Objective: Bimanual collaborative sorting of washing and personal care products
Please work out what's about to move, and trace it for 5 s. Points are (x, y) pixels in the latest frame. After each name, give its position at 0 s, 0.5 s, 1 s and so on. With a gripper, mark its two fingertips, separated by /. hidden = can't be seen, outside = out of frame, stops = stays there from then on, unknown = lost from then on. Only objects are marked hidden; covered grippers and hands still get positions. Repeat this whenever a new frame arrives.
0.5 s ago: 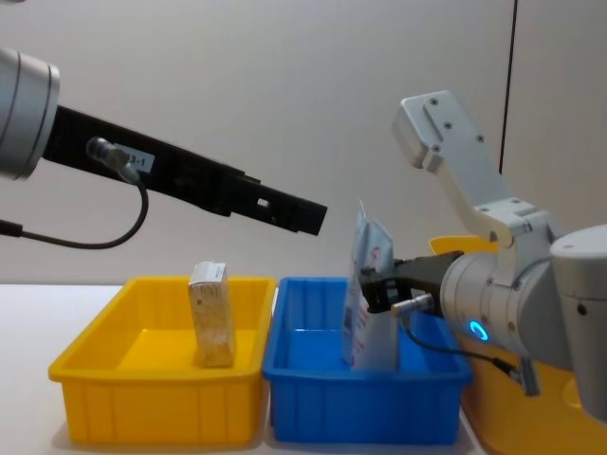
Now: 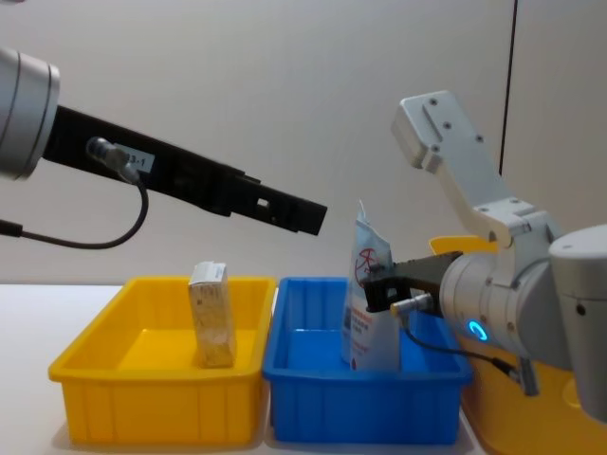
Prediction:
white and light blue tube with red logo: (375, 298) (385, 238) (395, 179) (406, 119) (475, 109) (534, 107) (550, 148) (538, 219) (521, 248) (558, 311) (595, 374)
right gripper: (369, 297)/(369, 285) (387, 227)/(386, 217) (404, 157)/(404, 148) (422, 87)/(421, 80) (499, 72)/(494, 65) (565, 67)/(557, 60) (584, 106)/(572, 100) (566, 178)/(555, 172) (542, 214)/(532, 206) (530, 218)/(510, 209) (526, 219)/(490, 210)

